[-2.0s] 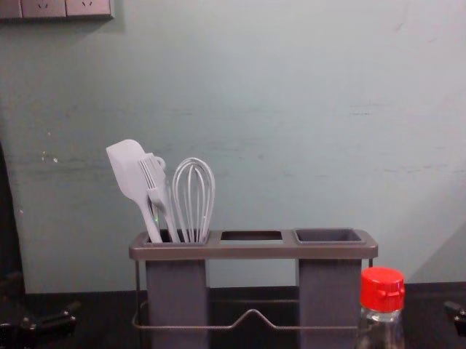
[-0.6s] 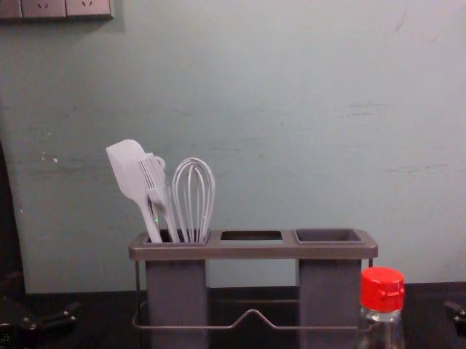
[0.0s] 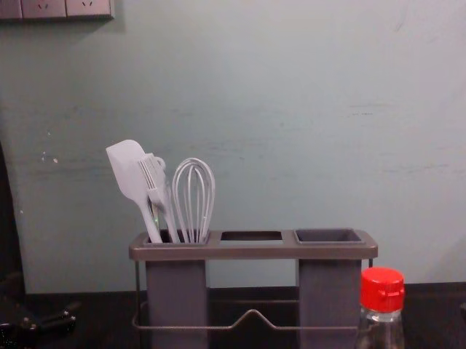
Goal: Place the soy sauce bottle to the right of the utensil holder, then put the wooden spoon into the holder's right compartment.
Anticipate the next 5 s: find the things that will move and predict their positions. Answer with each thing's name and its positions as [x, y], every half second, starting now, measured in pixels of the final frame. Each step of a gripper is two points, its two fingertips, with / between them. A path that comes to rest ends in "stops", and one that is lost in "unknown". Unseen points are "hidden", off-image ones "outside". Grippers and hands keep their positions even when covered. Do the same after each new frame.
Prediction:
soy sauce bottle with red cap: [381, 321] [381, 321] [381, 321] [381, 321] [381, 321] [393, 320] [422, 315] [452, 311] [450, 304] [438, 297] [426, 292]
robot's right gripper: outside outside [449, 293]/outside [381, 306]/[411, 266] [345, 311]/[380, 272] [344, 304]/[368, 277] [360, 298]/[373, 281] [429, 271]/[442, 258] [434, 257]/[449, 247] [415, 247]/[430, 239] [406, 237]/[421, 230]

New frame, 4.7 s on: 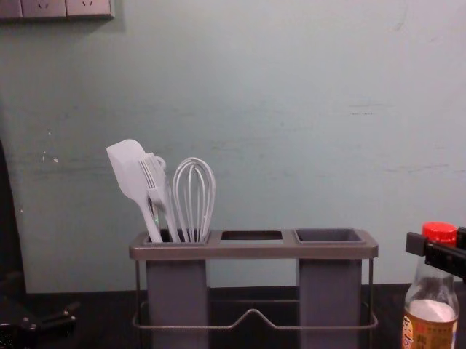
soy sauce bottle with red cap: [432, 294] [422, 292] [412, 289] [407, 292] stops
robot's right gripper: [411, 243]/[426, 235] [400, 237]/[415, 230] [393, 238]/[408, 231] [405, 188]/[438, 176] [387, 176]/[427, 154] [317, 277]/[358, 238] outside/[332, 337] outside/[328, 347] outside outside outside

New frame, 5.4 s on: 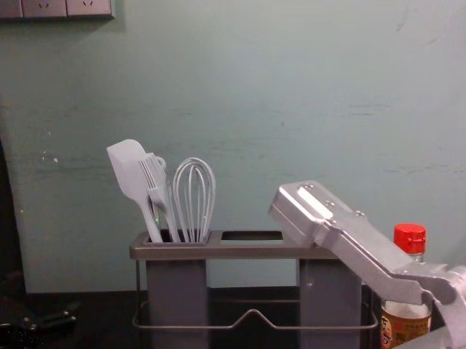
wooden spoon: hidden hidden hidden hidden hidden hidden hidden hidden hidden [297, 312] [344, 245]
robot's right gripper: outside outside outside outside outside outside outside outside outside [250, 318]/[301, 283] [288, 184]/[348, 146]

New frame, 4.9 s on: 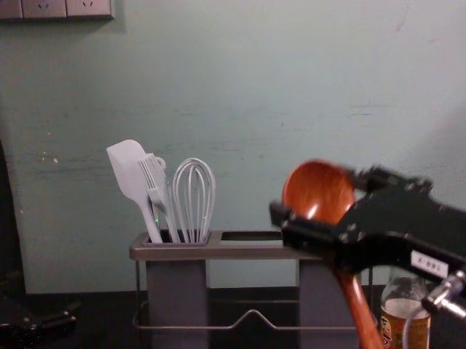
wooden spoon: [337, 259] [357, 216] [361, 209] [363, 197] [351, 151] [340, 117] [331, 114] [319, 115] [308, 133] [307, 167] [310, 202]
robot's right gripper: [276, 217]/[332, 180] [301, 149]/[362, 112] [303, 146]/[364, 110] [314, 137]/[376, 106] [298, 84]/[351, 59] [292, 56]/[338, 33] [287, 53]/[329, 33] [275, 58]/[319, 37] [270, 78]/[316, 57] [268, 118]/[313, 95] [273, 154]/[318, 131]

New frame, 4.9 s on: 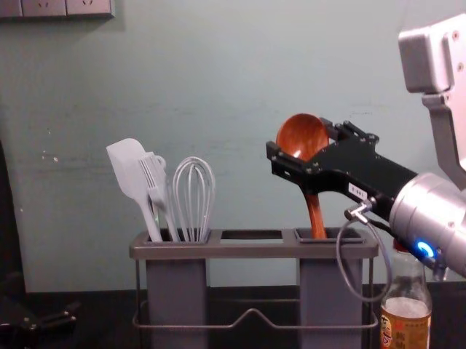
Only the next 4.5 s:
wooden spoon: [310, 196] [309, 223] [307, 233] stops
robot's right gripper: [272, 149]/[317, 126] [272, 158]/[325, 134] [283, 112]/[341, 89] [326, 93]/[391, 70] [370, 177]/[436, 142] [453, 180]/outside [455, 267]/outside [457, 308]/outside stops

